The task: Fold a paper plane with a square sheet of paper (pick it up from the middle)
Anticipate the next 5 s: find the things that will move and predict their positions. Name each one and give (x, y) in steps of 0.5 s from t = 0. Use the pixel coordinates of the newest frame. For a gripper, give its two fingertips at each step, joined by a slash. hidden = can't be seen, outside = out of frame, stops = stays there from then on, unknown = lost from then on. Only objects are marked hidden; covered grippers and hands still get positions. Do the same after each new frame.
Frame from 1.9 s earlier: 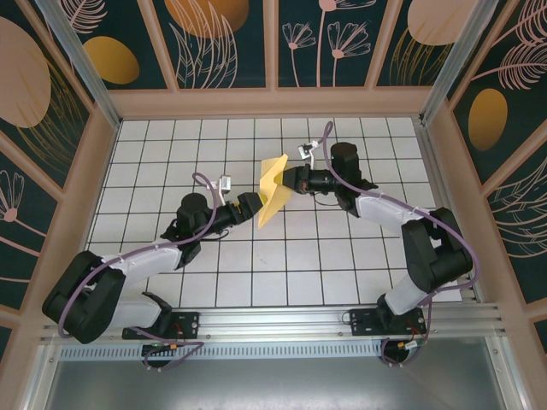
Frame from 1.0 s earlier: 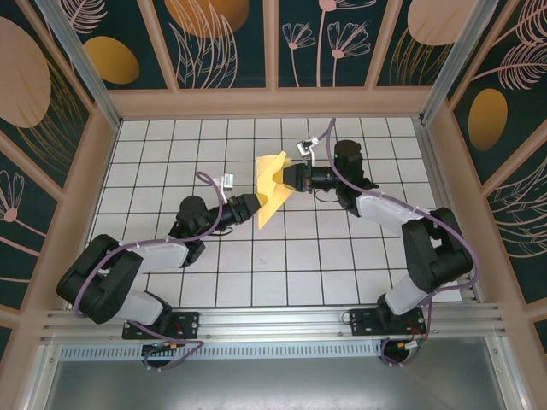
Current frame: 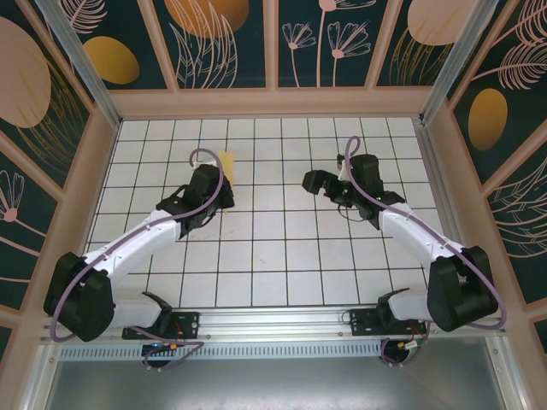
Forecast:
yellow paper sheet: (224, 178) (222, 190) (222, 200) (222, 202) (222, 202) (224, 204) (245, 216) (257, 219) stops
robot's left gripper: (225, 190)/(226, 189) (209, 202)/(210, 202) (222, 210)/(230, 212) (219, 194)/(244, 194) (182, 209)/(202, 198) (180, 208)/(195, 198) (192, 206)/(201, 201) (230, 211)/(235, 209) (250, 222)/(251, 221) (248, 227)/(249, 227) (248, 227)/(248, 227)
robot's right gripper: (305, 180)/(326, 189) (308, 179)/(330, 188) (311, 180)/(333, 190) (289, 190)/(307, 195) (224, 206)/(232, 205) (219, 218)/(225, 218) (243, 231)/(246, 229) (261, 229)/(265, 227) (261, 228)/(263, 228) (264, 231)/(267, 231) (272, 221)/(274, 221)

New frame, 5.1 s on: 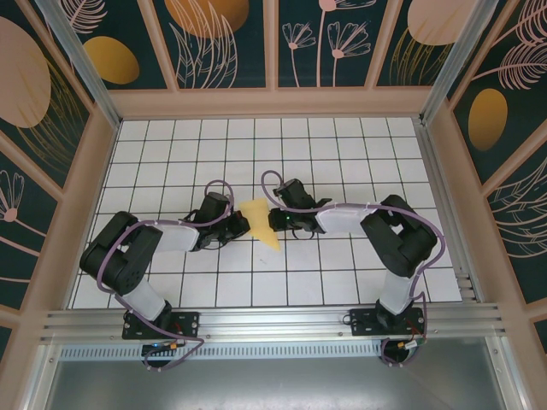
robot's left gripper: (248, 227)/(248, 227) (248, 227)/(248, 227) (248, 227)/(249, 227) (244, 228)/(248, 226) (230, 222)/(245, 213) (218, 223)/(238, 210) (224, 228)/(243, 215) (234, 227)/(250, 215) (252, 225)/(258, 219) (256, 224)/(260, 220) (259, 221)/(259, 221)
robot's right gripper: (272, 221)/(274, 220) (271, 217)/(274, 216) (264, 230)/(267, 230) (267, 226)/(269, 226) (269, 217)/(280, 214) (268, 214)/(275, 212) (273, 214)/(280, 213) (275, 215)/(281, 214) (275, 213)/(281, 213) (275, 213)/(281, 213) (277, 204)/(286, 202)

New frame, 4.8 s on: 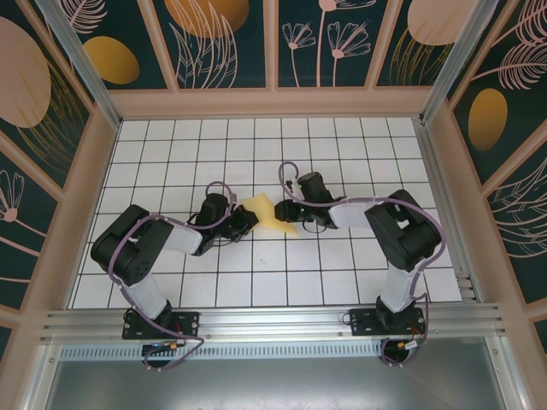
yellow paper sheet: (265, 214) (265, 213) (264, 212) (262, 212) (261, 211) (260, 211) (257, 213) (255, 211) (254, 213) (254, 216) (254, 218)
robot's left gripper: (259, 221)/(260, 220) (259, 218)/(259, 218) (258, 219)/(258, 219) (257, 219)/(258, 218) (257, 219)/(257, 219) (257, 219)/(257, 219) (256, 220)/(257, 218) (234, 208)/(244, 196) (230, 213)/(241, 202) (236, 213)/(245, 205) (241, 213)/(249, 206)
robot's right gripper: (276, 212)/(283, 211) (273, 215)/(280, 210) (265, 232)/(270, 223) (266, 231)/(270, 223) (262, 232)/(267, 222) (264, 228)/(269, 219) (265, 222)/(266, 222) (262, 221)/(262, 221) (254, 214)/(254, 214) (255, 220)/(255, 220) (254, 222)/(254, 222)

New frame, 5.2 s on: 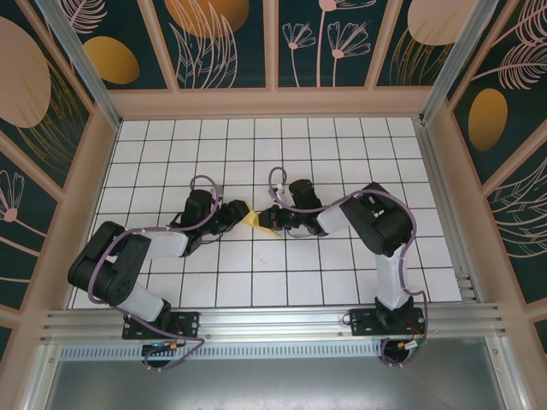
robot's left gripper: (243, 214)/(250, 208) (245, 217)/(252, 211) (247, 218)/(253, 213) (248, 217)/(253, 213) (248, 217)/(252, 213) (248, 217)/(252, 212) (249, 216)/(253, 212) (249, 213)/(255, 208) (252, 209)/(259, 204) (256, 217)/(261, 212) (256, 217)/(261, 213)
robot's right gripper: (255, 222)/(255, 222) (257, 222)/(257, 222) (258, 222)/(258, 222) (257, 222)/(257, 222) (257, 221)/(258, 222) (261, 222)/(264, 223) (266, 225)/(268, 225) stops

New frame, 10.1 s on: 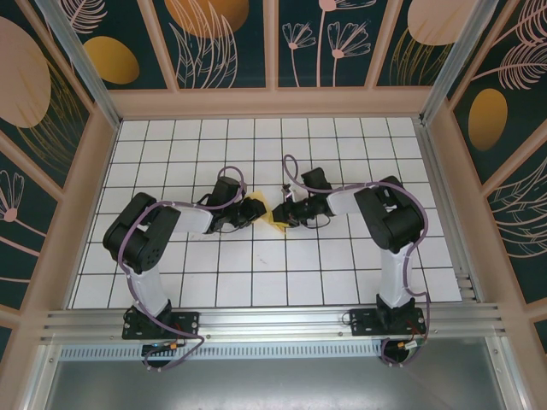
robot's right gripper: (270, 221)/(273, 222) (274, 225)/(274, 225) (279, 229)/(280, 229) (279, 229)/(279, 229) (279, 228)/(279, 228) (278, 226)/(280, 227) (281, 226)/(283, 227) (283, 227)/(285, 227) (283, 229)/(287, 230) (287, 230)/(288, 230) (280, 217)/(282, 217)

